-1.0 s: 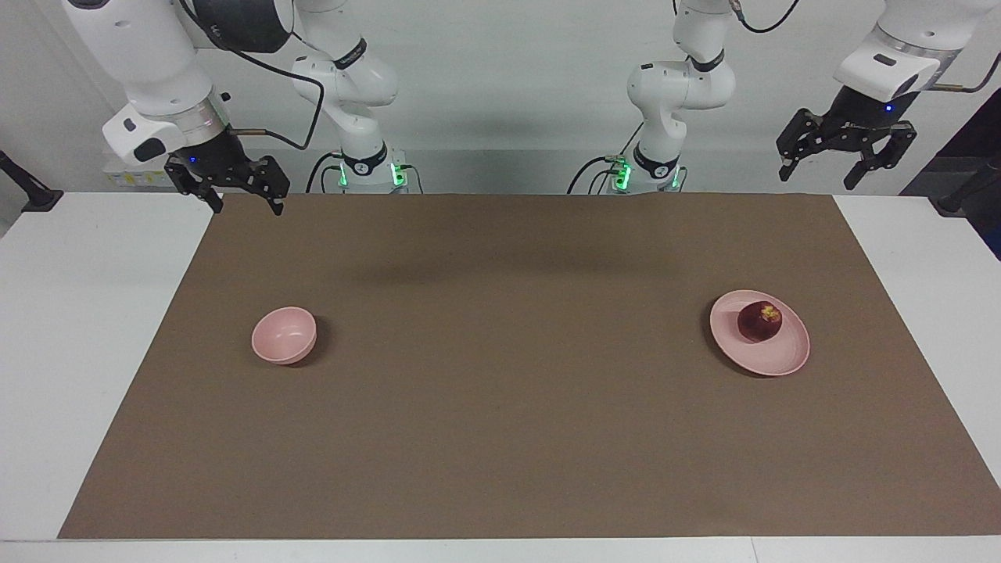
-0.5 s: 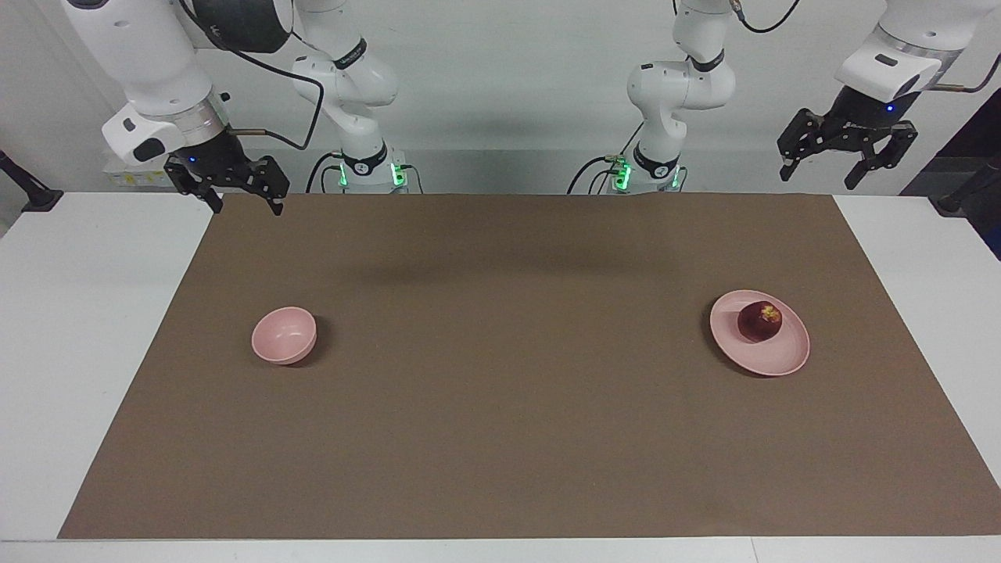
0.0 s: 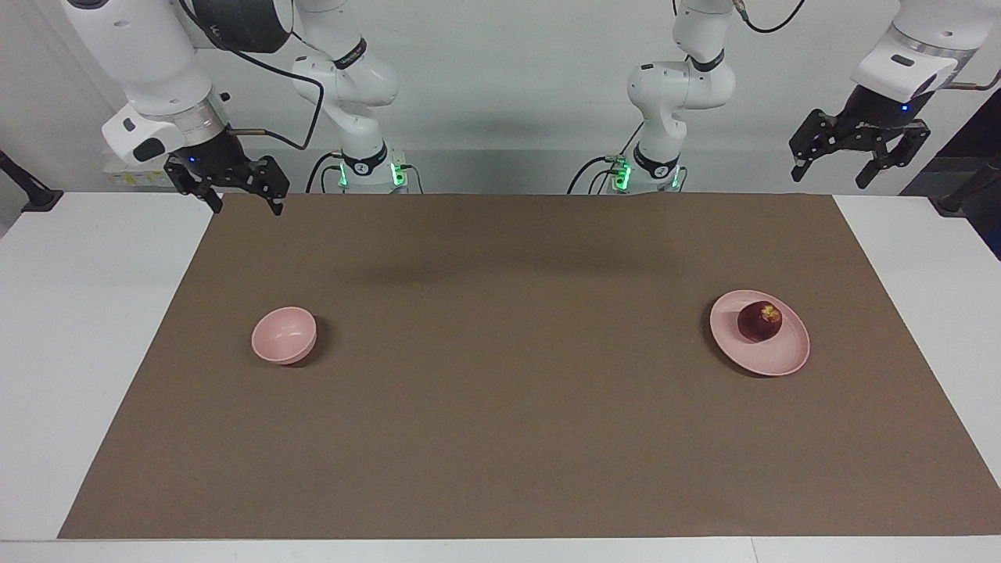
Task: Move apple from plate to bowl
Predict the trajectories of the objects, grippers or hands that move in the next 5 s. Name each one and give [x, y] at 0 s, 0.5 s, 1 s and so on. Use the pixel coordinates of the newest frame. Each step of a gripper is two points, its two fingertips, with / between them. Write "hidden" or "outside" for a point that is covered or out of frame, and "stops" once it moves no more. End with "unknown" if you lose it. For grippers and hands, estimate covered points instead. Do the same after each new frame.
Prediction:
red apple: [760, 321] [760, 321] [760, 321] [760, 321] [760, 321] [761, 321] [738, 311] [677, 290] [587, 274] [535, 275] [530, 274]
robot's left gripper: [799, 178]/[859, 183] [796, 186]/[854, 191] [780, 228]/[834, 233] [771, 273]/[820, 275] [752, 316]/[796, 317] [747, 324]/[782, 324] [748, 312]/[781, 313] [669, 288]/[697, 297] [574, 270]/[598, 282] [524, 267]/[547, 279] [521, 268]/[543, 279]
robot's right gripper: [221, 208]/[277, 210] [221, 208]/[277, 210] [226, 204]/[280, 207] [251, 221]/[301, 223] [282, 249]/[328, 250] [342, 265]/[382, 271] [410, 279]/[445, 290] [442, 275]/[471, 290] [487, 276]/[506, 299] [515, 274]/[530, 302] [523, 271]/[536, 295]

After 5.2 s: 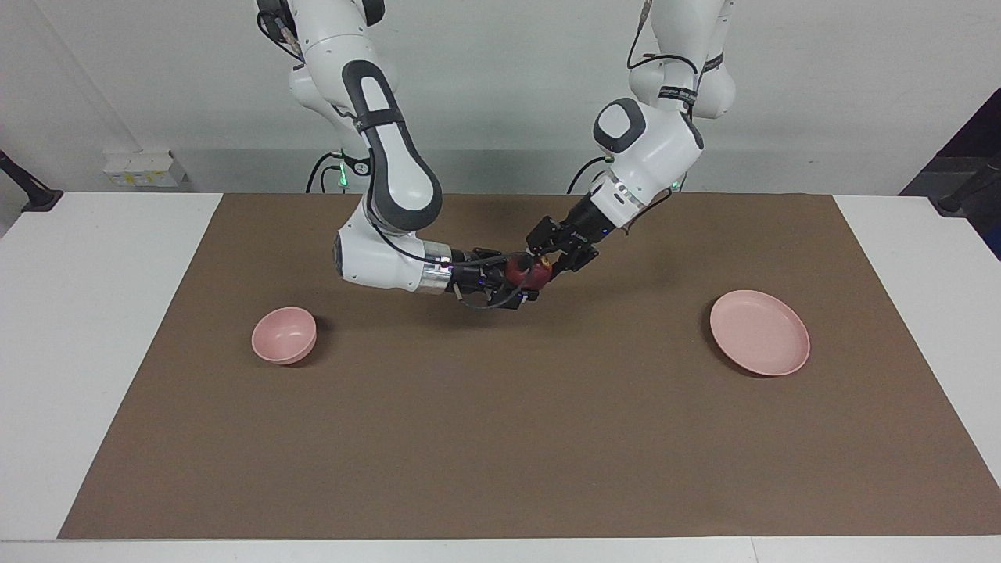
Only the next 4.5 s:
red apple: [529, 274] [526, 275] [500, 283] [426, 299] [346, 315] [286, 324] [282, 329] stops
robot's left gripper: [521, 268]/[543, 279] [516, 262]/[545, 276] [546, 273]/[577, 287] [658, 276]/[705, 285] [775, 218]/[835, 227] [794, 198]/[855, 208] stops
robot's right gripper: [524, 272]/[536, 294] [524, 272]/[536, 295] [495, 288]/[509, 308] [411, 307]/[434, 323] [319, 328]/[350, 333] [268, 335]/[303, 336] [265, 343]/[302, 344] [248, 334]/[295, 335] [242, 284]/[294, 285] [228, 223]/[283, 227]

